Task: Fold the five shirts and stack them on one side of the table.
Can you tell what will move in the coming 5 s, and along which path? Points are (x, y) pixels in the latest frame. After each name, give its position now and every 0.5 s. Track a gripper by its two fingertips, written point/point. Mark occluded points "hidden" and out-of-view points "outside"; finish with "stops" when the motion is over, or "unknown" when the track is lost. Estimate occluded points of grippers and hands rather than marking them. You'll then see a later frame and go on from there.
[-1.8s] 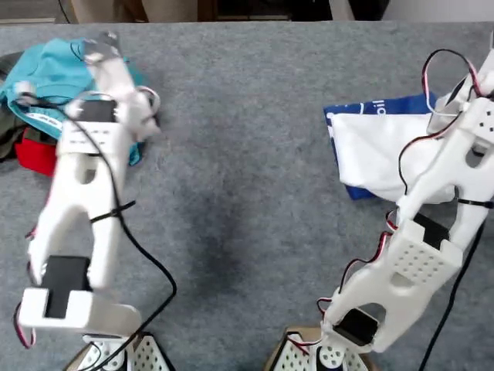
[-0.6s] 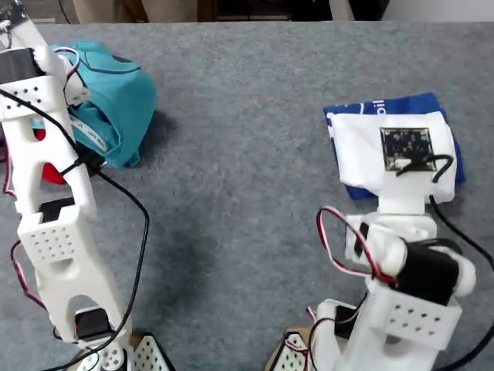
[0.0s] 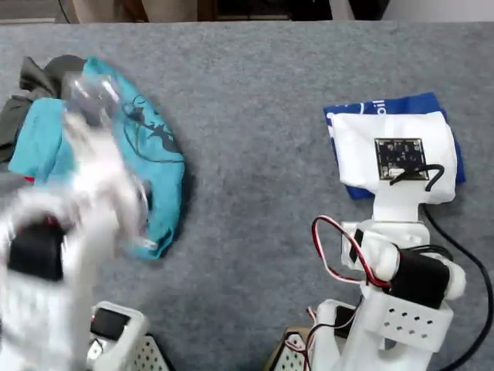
teal printed shirt: (106, 158) (106, 158) (106, 158) (109, 160) (146, 188) (179, 213) (196, 226) (212, 240) stops
left gripper: (116, 182)/(147, 184) (100, 228)/(147, 230) (23, 201)/(63, 190) (56, 190)/(64, 187) (141, 180)/(148, 181) (199, 172)/(207, 176) (149, 173)/(171, 176) (100, 174)/(135, 176) (84, 205)/(113, 208) (68, 236)/(92, 240) (68, 236)/(93, 240)
right gripper: (392, 199)/(400, 199) (389, 201)/(397, 201) (389, 201)/(397, 201) (387, 202)/(394, 202) (373, 202)/(380, 202) (359, 201)/(367, 199) (346, 192)/(357, 189) (333, 184)/(347, 179) (287, 206)/(289, 186) (241, 228)/(232, 193) (218, 241)/(207, 207)

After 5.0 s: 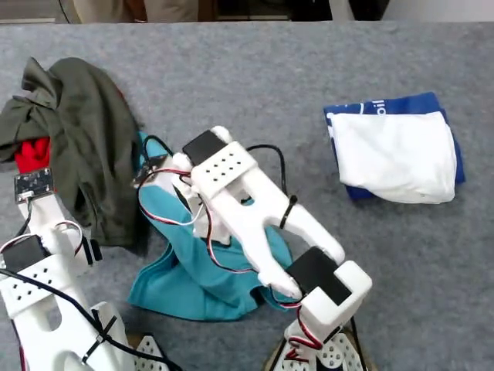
teal printed shirt: (212, 240) (212, 240) (212, 240) (212, 240) (212, 222) (226, 185) (238, 175) (239, 176) (239, 175) (245, 165) (270, 136)
left gripper: (68, 236)/(93, 240) (68, 236)/(93, 240) (68, 236)/(93, 240) (68, 236)/(93, 240) (76, 225)/(101, 230) (144, 229)/(168, 243) (201, 275)/(231, 293) (201, 266)/(231, 281) (202, 272)/(241, 294) (212, 282)/(220, 286) (162, 162)/(169, 166)
right gripper: (218, 241)/(207, 207) (202, 244)/(194, 216) (199, 237)/(195, 221) (205, 226)/(203, 218) (228, 149)/(229, 141) (287, 42)/(292, 34) (323, 31)/(330, 24) (324, 36)/(331, 29) (330, 36)/(337, 29) (356, 36)/(363, 29) (374, 39)/(381, 32)

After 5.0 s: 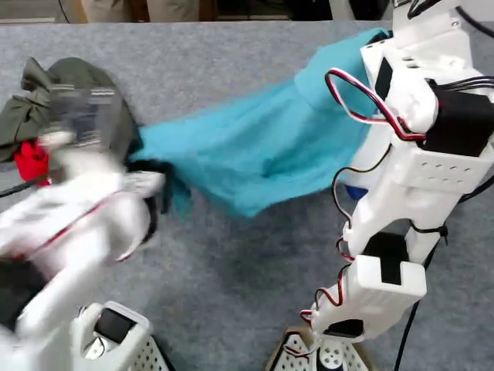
teal printed shirt: (270, 136) (250, 163) (229, 189) (228, 178) (228, 185) (227, 182) (226, 179) (216, 170) stops
left gripper: (162, 162)/(169, 166) (130, 122)/(138, 124) (99, 81)/(107, 82) (112, 97)/(123, 83) (181, 139)/(225, 145) (208, 185)/(234, 189) (235, 230)/(242, 233) (179, 196)/(187, 198) (154, 172)/(182, 169) (151, 168)/(188, 168) (184, 222)/(222, 234)
right gripper: (374, 39)/(381, 32) (364, 59)/(371, 53) (353, 80)/(360, 73) (320, 63)/(327, 57) (328, 93)/(335, 87) (337, 100)/(343, 95) (345, 108)/(352, 104) (338, 116)/(345, 111) (331, 119)/(338, 114) stops

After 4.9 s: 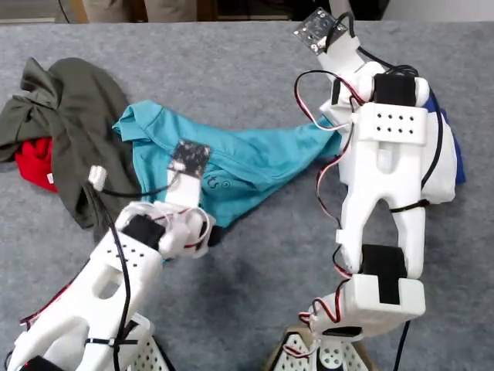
teal printed shirt: (214, 170) (214, 170) (214, 170) (214, 170) (214, 170) (216, 168) (220, 163) (220, 156) (216, 158) (252, 216) (264, 240)
left gripper: (181, 222)/(219, 233) (196, 224)/(232, 238) (206, 224)/(241, 239) (205, 219)/(237, 232) (209, 219)/(230, 230) (197, 204)/(207, 209) (151, 168)/(160, 173) (103, 140)/(111, 144) (44, 152)/(53, 154) (3, 197)/(11, 196) (27, 206)/(37, 206)
right gripper: (330, 119)/(337, 114) (330, 120)/(337, 115) (330, 121)/(337, 116) (330, 120)/(337, 115) (330, 119)/(337, 114) (338, 116)/(345, 112) (357, 110)/(364, 106) (380, 98)/(387, 94) (427, 86)/(433, 82) (492, 175)/(492, 171) (492, 203)/(492, 199)

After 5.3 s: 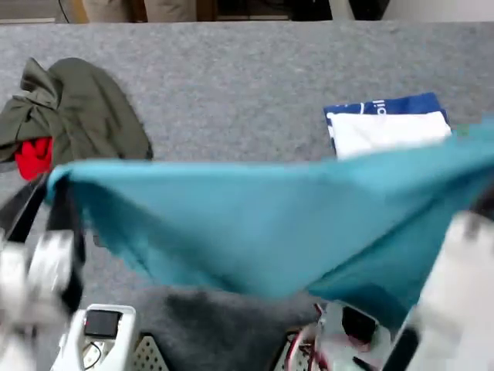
teal printed shirt: (278, 224) (266, 158) (262, 152) (267, 170) (274, 197) (274, 207) (273, 211) stops
left gripper: (51, 175)/(62, 178) (118, 87)/(127, 87) (144, 78)/(152, 79) (154, 118)/(162, 120) (164, 178)/(172, 181) (160, 220)/(168, 222) (155, 228)/(162, 231) (156, 234)/(168, 238) (129, 228)/(159, 235) (129, 175)/(157, 178) (141, 178)/(167, 179)
right gripper: (492, 170)/(492, 166) (378, 20)/(386, 15) (358, 21)/(365, 17) (366, 65)/(373, 61) (376, 133)/(383, 129) (377, 211)/(383, 207) (375, 245)/(382, 240) (373, 250)/(381, 242) (361, 231)/(379, 211) (324, 168)/(345, 149) (329, 154)/(345, 138)

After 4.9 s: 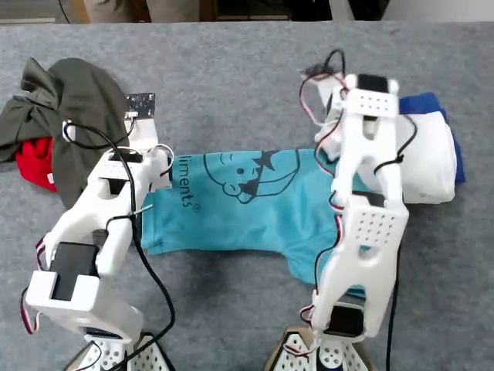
teal printed shirt: (271, 212) (271, 212) (271, 212) (271, 212) (270, 211) (262, 209) (273, 209) (293, 216) (285, 214) (263, 209) (252, 209)
left gripper: (142, 179)/(168, 181) (139, 172)/(164, 174) (133, 183)/(168, 184) (144, 187)/(178, 189) (147, 190)/(175, 192) (153, 182)/(161, 183) (206, 165)/(214, 168) (285, 167)/(293, 170) (249, 160)/(257, 162) (161, 173)/(169, 175) (141, 179)/(154, 180)
right gripper: (328, 161)/(344, 143) (330, 128)/(347, 116) (327, 127)/(340, 116) (327, 127)/(340, 116) (327, 127)/(340, 116) (340, 131)/(352, 121) (353, 131)/(365, 121) (448, 133)/(460, 125) (441, 143)/(453, 135) (382, 145)/(394, 135) (320, 152)/(332, 140)

